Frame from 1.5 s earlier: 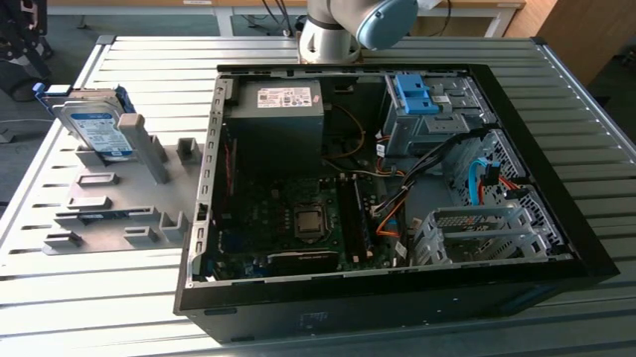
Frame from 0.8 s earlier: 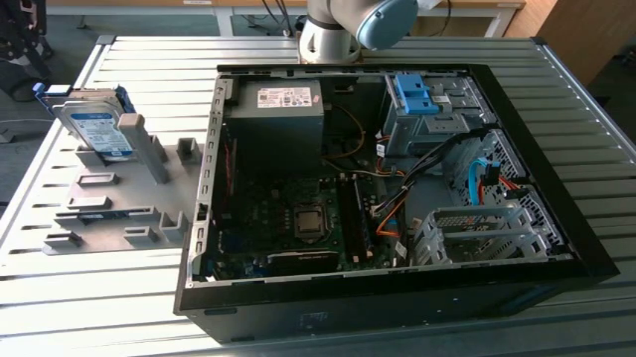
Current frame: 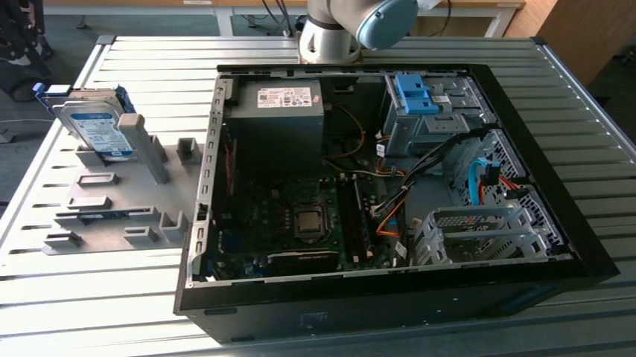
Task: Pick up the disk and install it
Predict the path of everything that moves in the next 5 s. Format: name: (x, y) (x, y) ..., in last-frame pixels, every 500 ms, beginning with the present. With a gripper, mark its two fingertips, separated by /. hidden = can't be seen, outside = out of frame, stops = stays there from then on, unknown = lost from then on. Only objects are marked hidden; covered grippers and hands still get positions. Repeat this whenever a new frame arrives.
gripper: (47, 77)/(47, 77) (48, 77)/(47, 78) (52, 80)/(52, 80) (53, 81)/(53, 81) (55, 79)/(51, 83) (61, 71)/(47, 86) (63, 69)/(47, 86) (63, 73)/(48, 90) stops

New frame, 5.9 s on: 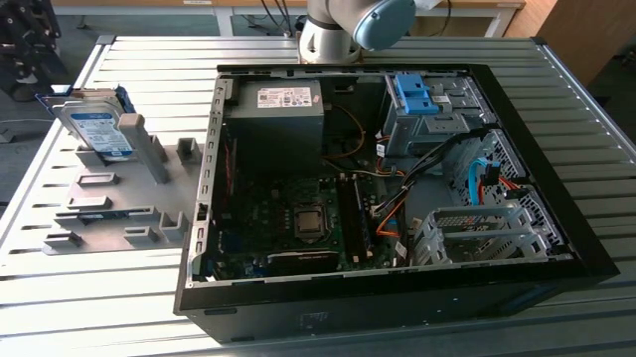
gripper: (65, 76)/(52, 94) (65, 78)/(53, 96) (66, 81)/(55, 98) (68, 84)/(56, 101) (68, 86)/(57, 103) (69, 89)/(58, 106) (71, 91)/(60, 109) stops

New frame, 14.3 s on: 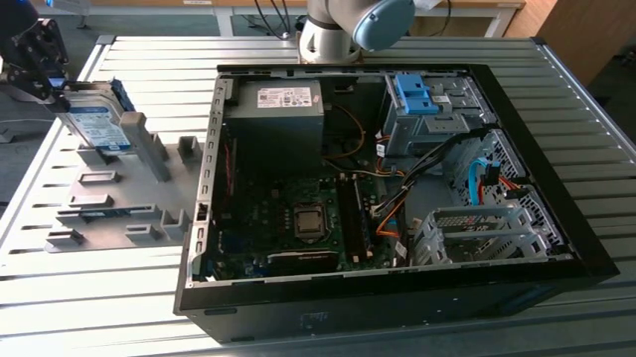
hard disk in blue caddy: (97, 119) (97, 119) (96, 116) (94, 113) (92, 110) (91, 107) (89, 105) (88, 102) stops
gripper: (73, 99)/(66, 112) (73, 99)/(66, 112) (70, 96)/(63, 108) (68, 93)/(61, 106) (66, 90)/(59, 103) (64, 87)/(57, 100) (62, 85)/(55, 97) (61, 82)/(53, 95) (59, 80)/(51, 92) stops

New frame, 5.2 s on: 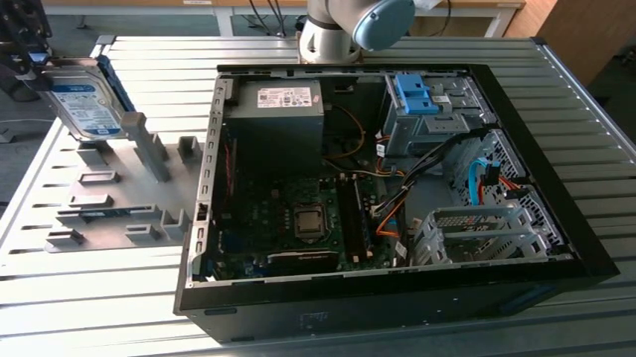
hard disk in blue caddy: (85, 98) (85, 97) (84, 97) (84, 96) (83, 95) (82, 93) (81, 91) (80, 90) (78, 87) stops
gripper: (58, 78)/(50, 90) (57, 77)/(49, 89) (56, 75)/(48, 88) (55, 74)/(48, 87) (54, 73)/(47, 86) (53, 72)/(45, 84) (52, 69)/(44, 82) (50, 67)/(42, 80) (48, 65)/(40, 77) (47, 62)/(38, 75) (45, 60)/(37, 73)

